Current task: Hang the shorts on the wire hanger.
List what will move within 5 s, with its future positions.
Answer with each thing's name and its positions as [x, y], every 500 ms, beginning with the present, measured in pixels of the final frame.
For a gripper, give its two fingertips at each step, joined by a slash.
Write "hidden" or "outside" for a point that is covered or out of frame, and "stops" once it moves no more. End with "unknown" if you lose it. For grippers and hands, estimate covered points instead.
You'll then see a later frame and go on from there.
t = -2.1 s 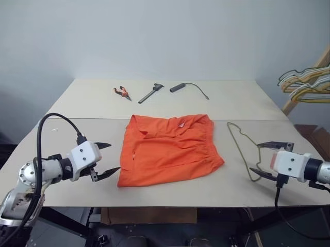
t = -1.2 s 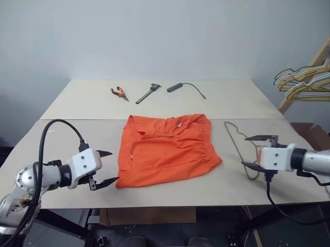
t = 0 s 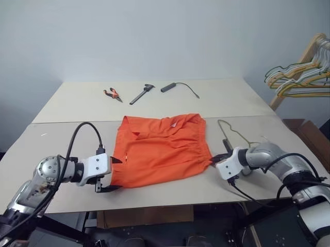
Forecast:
orange shorts: [159, 150] [158, 151] [157, 153] [159, 146] [157, 131] [154, 122] [153, 138] [152, 154] [152, 157] stops
green wire hanger: [239, 145] [237, 144] [234, 143] [234, 143] [230, 139] [228, 137] [229, 138] [231, 139] [231, 139] [231, 139] [228, 138]
left gripper: [123, 163]/[123, 186] [121, 167]/[120, 184] [115, 172]/[115, 181] [121, 154]/[121, 157] [116, 144]/[116, 146] [113, 137]/[113, 142] [117, 146]/[116, 162] [120, 156]/[120, 182] [132, 154]/[134, 181] [137, 156]/[138, 182] [141, 152]/[142, 179]
right gripper: [209, 160]/[210, 164] [209, 161]/[210, 165] [210, 163]/[211, 166] [206, 143]/[207, 146] [204, 131]/[204, 134] [205, 122]/[205, 126] [218, 122]/[215, 134] [231, 123]/[225, 142] [228, 136]/[221, 145] [220, 148]/[218, 149] [224, 147]/[222, 149]

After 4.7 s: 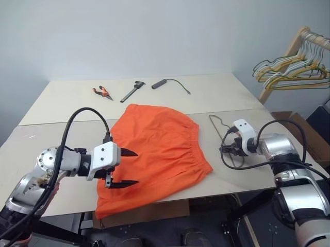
green wire hanger: [230, 139] [227, 137] [214, 93] [197, 82] [181, 94] [179, 92] [161, 79] [153, 72] [157, 78] [157, 80] [188, 82]
left gripper: [138, 155]/[139, 182] [143, 150]/[144, 177] [159, 111]/[162, 118] [168, 92]/[172, 91] [170, 87]/[173, 87] [169, 82]/[169, 85] [140, 71]/[141, 73] [124, 67]/[126, 69] [130, 73]/[132, 75] [130, 74]/[132, 75] [144, 125]/[149, 138]
right gripper: [220, 148]/[219, 149] [226, 147]/[224, 149] [213, 117]/[211, 119] [199, 111]/[198, 113] [188, 120]/[186, 123] [188, 115]/[182, 124] [198, 118]/[193, 130] [192, 128]/[192, 138] [183, 134]/[184, 139] [182, 136]/[181, 138] [199, 130]/[198, 131]

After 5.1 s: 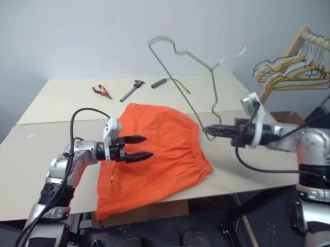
orange shorts: [151, 157] [147, 158] [147, 158] [147, 159] [146, 159] [146, 159] [146, 158] [147, 153] [144, 154] [140, 155] [140, 156]
green wire hanger: [196, 83] [236, 148] [229, 147] [230, 148] [223, 147] [211, 144] [202, 136] [199, 122] [185, 117] [176, 116] [173, 118]
left gripper: [147, 138]/[154, 154] [152, 141]/[154, 164] [147, 149]/[148, 172] [147, 148]/[149, 171] [147, 148]/[149, 171] [147, 149]/[150, 171] [148, 148]/[152, 171] [150, 137]/[155, 160] [147, 79]/[154, 102] [146, 92]/[145, 113] [145, 104]/[145, 114]
right gripper: [203, 128]/[203, 130] [247, 178]/[247, 180] [240, 177]/[240, 178] [241, 176]/[241, 178] [235, 175]/[235, 177] [224, 169]/[224, 171] [214, 160]/[214, 161] [209, 148]/[209, 150] [203, 144]/[203, 145] [198, 139]/[198, 141] [197, 138]/[197, 140]

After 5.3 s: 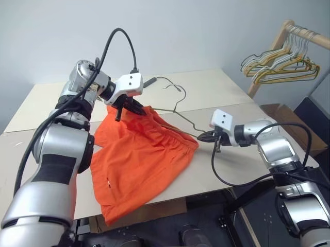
orange shorts: [140, 157] [138, 156] [135, 153] [134, 153] [134, 153] [145, 150] [151, 150] [155, 150] [162, 146] [164, 142] [165, 144]
green wire hanger: [172, 119] [168, 112] [163, 103] [163, 101] [163, 100] [158, 102] [156, 106] [155, 110] [157, 109] [163, 104] [165, 106]
left gripper: [144, 111]/[145, 114] [141, 108]/[142, 111] [138, 103]/[138, 106] [138, 102]/[138, 105] [138, 102]/[138, 104] [131, 104]/[132, 106] [129, 107]/[130, 109] [128, 110]/[129, 112] [130, 107]/[130, 110] [135, 103]/[136, 106] [137, 105]/[138, 107]
right gripper: [197, 137]/[197, 139] [210, 132]/[205, 137] [226, 126]/[215, 135] [202, 139]/[195, 144] [182, 141]/[180, 143] [198, 132]/[197, 134] [205, 128]/[205, 130] [210, 124]/[210, 126] [213, 111]/[213, 113] [204, 103]/[204, 105] [200, 108]/[198, 118]

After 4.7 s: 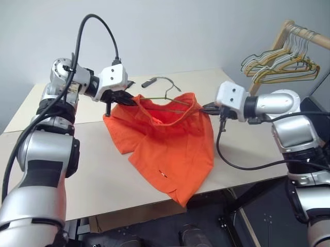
orange shorts: [164, 142] [165, 145] [164, 146] [168, 145] [172, 144] [209, 138] [242, 132] [264, 127] [276, 129] [287, 131] [288, 129]
green wire hanger: [164, 103] [166, 107] [167, 111] [173, 107] [179, 103] [232, 98] [285, 96] [312, 93] hidden hidden hidden
left gripper: [137, 103]/[137, 105] [138, 107]/[138, 109] [139, 109]/[139, 112] [142, 97]/[143, 108] [145, 85]/[146, 105] [143, 66]/[150, 88] [147, 58]/[156, 79] [150, 59]/[159, 78] [151, 62]/[160, 82] [153, 66]/[162, 86] [151, 68]/[161, 88]
right gripper: [200, 108]/[200, 110] [201, 109]/[196, 123] [198, 111]/[191, 125] [199, 112]/[195, 120] [200, 113]/[199, 116] [245, 111]/[244, 114] [274, 106]/[273, 108] [288, 98]/[287, 100] outside outside [317, 56]/[329, 59]

